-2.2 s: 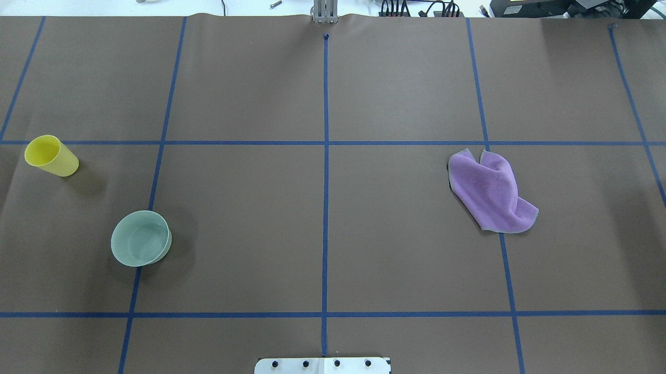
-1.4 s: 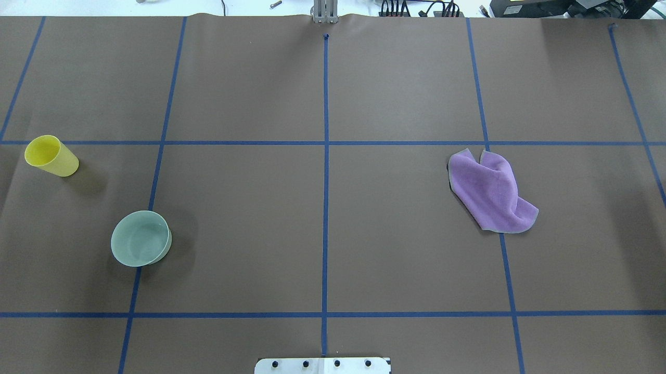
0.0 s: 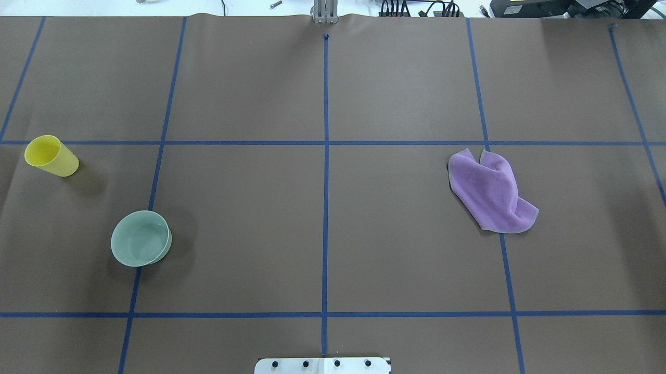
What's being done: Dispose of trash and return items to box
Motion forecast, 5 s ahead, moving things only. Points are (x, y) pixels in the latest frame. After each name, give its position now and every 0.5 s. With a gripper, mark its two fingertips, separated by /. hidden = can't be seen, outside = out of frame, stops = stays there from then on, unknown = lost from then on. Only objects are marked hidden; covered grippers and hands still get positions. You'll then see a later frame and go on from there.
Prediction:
left gripper: outside outside outside outside outside outside (30, 127)/(0, 137) (40, 138)/(4, 147) (45, 152)/(15, 158) (37, 160)/(27, 163) (31, 156)/(21, 158)

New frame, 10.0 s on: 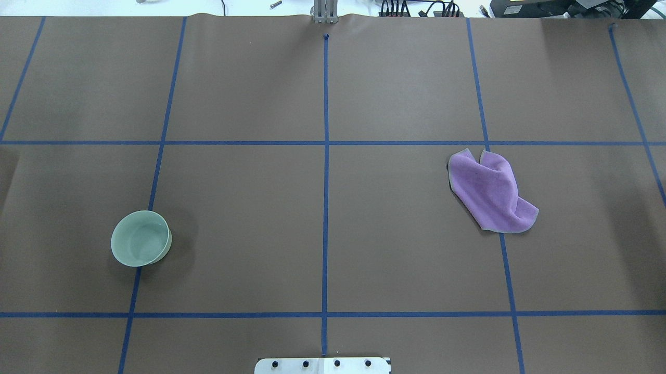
pale green bowl: (140, 238) (140, 238) (140, 238) (140, 238) (140, 238) (140, 238) (140, 238) (140, 238) (145, 237) (127, 233) (85, 187)
left gripper: outside outside outside (98, 146)/(53, 162) (130, 178)/(89, 193) (135, 207)/(96, 219) (143, 227)/(105, 238) (141, 238)/(111, 247) (128, 242)/(120, 244) (106, 241)/(97, 243) (63, 197)/(52, 199)

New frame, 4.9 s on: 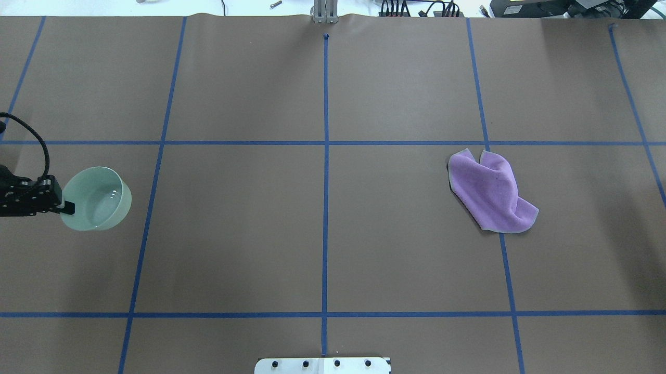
pale green bowl: (96, 198) (58, 158) hidden hidden hidden hidden hidden hidden hidden hidden hidden
left gripper: (74, 210)/(63, 211) (35, 166)/(25, 168) outside outside outside outside outside outside outside outside outside

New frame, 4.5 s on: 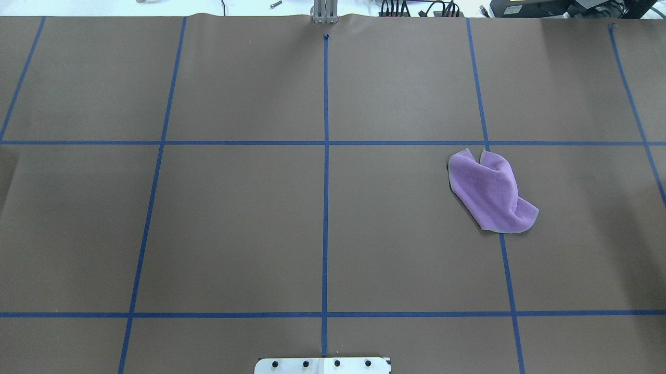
right gripper: outside outside outside outside outside outside (565, 158)/(612, 160) (515, 161)/(558, 158) (488, 175)/(529, 170) (475, 182)/(508, 175) (480, 172)/(493, 173)

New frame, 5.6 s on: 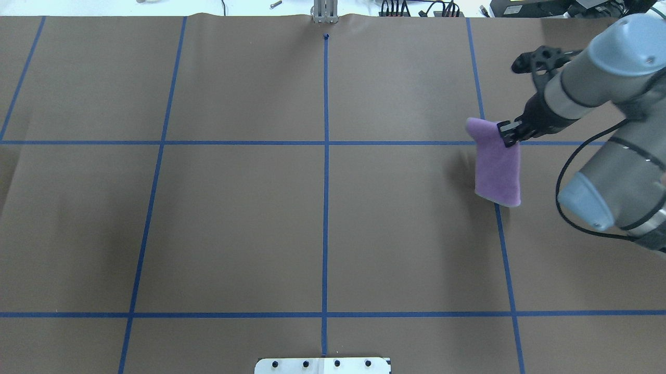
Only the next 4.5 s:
purple cloth: (495, 162) (547, 135) hidden hidden hidden hidden hidden hidden hidden hidden
right gripper: (503, 140)/(509, 144) (562, 111)/(566, 116) outside outside outside outside outside outside outside outside

